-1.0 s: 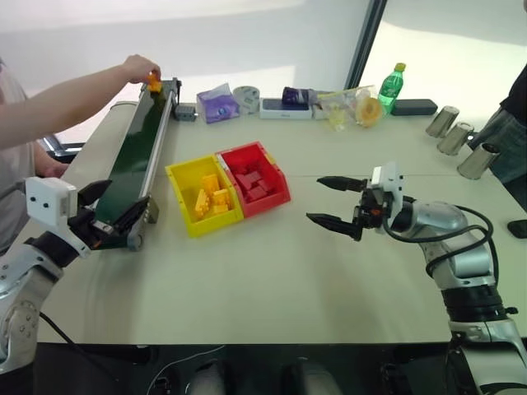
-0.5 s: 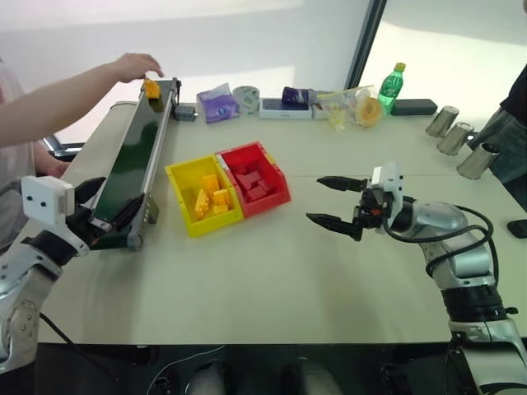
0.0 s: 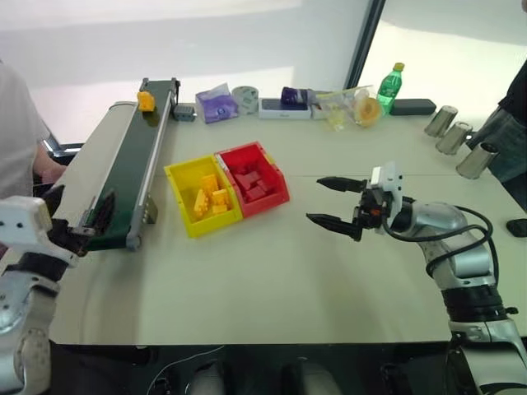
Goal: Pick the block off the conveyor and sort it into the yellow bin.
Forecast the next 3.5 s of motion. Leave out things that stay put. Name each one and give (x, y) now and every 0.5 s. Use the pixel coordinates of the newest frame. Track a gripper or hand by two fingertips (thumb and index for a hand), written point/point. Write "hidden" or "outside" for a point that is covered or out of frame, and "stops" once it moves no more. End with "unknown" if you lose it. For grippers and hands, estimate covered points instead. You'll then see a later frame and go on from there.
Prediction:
yellow toy block: (146, 101) (143, 116) (136, 133) (128, 154) (119, 176) (110, 199) (145, 169) (184, 183)
left gripper: (64, 184)/(114, 191) (37, 218)/(93, 218) (39, 211)/(94, 209) (56, 198)/(104, 197) (82, 186)/(123, 188) (93, 196)/(121, 194) (132, 165)/(158, 161) (176, 161)/(203, 162)
human hand on the left: (60, 177)/(68, 169) (52, 188)/(62, 181) (50, 188)/(60, 182) (50, 188)/(60, 181) outside (47, 188)/(58, 182) stops

